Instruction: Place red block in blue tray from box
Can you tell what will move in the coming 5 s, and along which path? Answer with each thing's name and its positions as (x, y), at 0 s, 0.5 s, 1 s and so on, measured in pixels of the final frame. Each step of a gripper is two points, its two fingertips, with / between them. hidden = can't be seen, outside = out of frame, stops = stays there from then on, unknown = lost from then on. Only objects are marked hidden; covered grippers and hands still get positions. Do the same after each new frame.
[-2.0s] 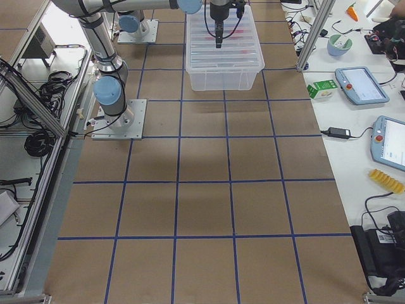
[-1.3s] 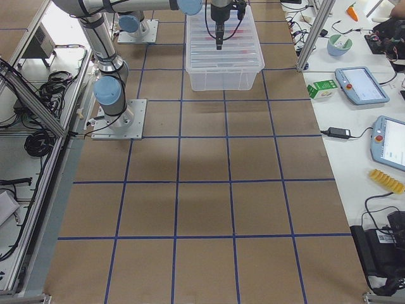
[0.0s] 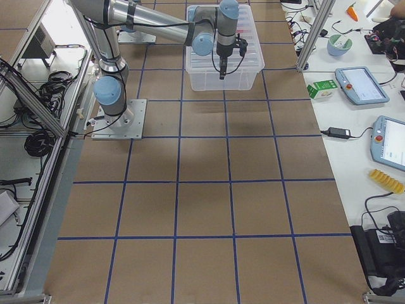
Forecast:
clear plastic box lid: (223, 37) (224, 43) (225, 48) (226, 53) stops
robot's left gripper: outside outside outside outside outside outside outside/(213, 4) (209, 10)/(215, 17) (207, 16)/(213, 23) (206, 17)/(213, 24) (205, 19)/(212, 26)
robot's right gripper: (222, 67)/(222, 79) (223, 70)/(223, 83) (226, 81)/(226, 95) (227, 88)/(227, 101) (227, 93)/(228, 107) (227, 95)/(227, 109) (229, 85)/(229, 99) (228, 55)/(229, 69) (224, 35)/(223, 48) stops

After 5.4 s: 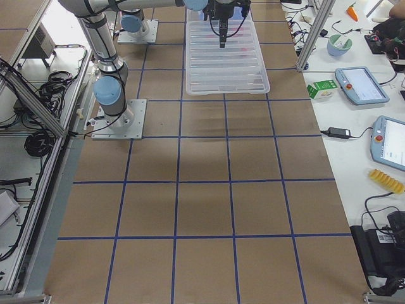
robot's left gripper: (204, 21)/(211, 28) (203, 24)/(210, 31) (202, 27)/(209, 35) (201, 30)/(208, 38) (202, 32)/(208, 39) (202, 34)/(208, 41) (205, 35)/(207, 38) (209, 25)/(211, 28) (215, 1)/(217, 3) outside (218, 4)/(218, 7)

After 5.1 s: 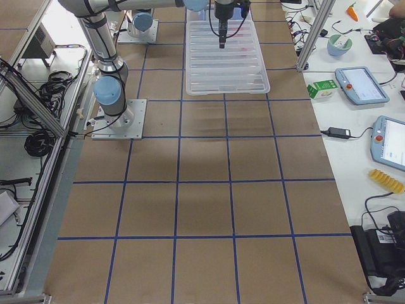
clear plastic box lid: (226, 56) (226, 56) (226, 56) (226, 56) (226, 56) (226, 56) (226, 56) (226, 56) (226, 56) (225, 51) (224, 41)
robot's left gripper: (218, 6)/(218, 8) (217, 11)/(217, 14) outside/(219, 6) outside outside outside outside stops
robot's right gripper: (222, 35)/(222, 48) (222, 35)/(222, 48) (222, 35)/(222, 48) (222, 35)/(222, 48) (222, 35)/(222, 48) (224, 39)/(224, 52) (227, 68)/(227, 83) (225, 94)/(226, 108) (224, 98)/(225, 112) (224, 90)/(225, 105) (224, 78)/(224, 92)

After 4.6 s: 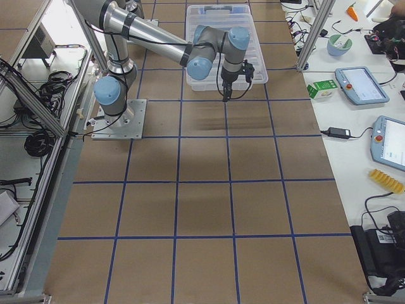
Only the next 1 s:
clear plastic box lid: (225, 48) (224, 40) (224, 38)
robot's right gripper: (225, 86)/(225, 101) (224, 76)/(224, 89) (226, 71)/(226, 84)

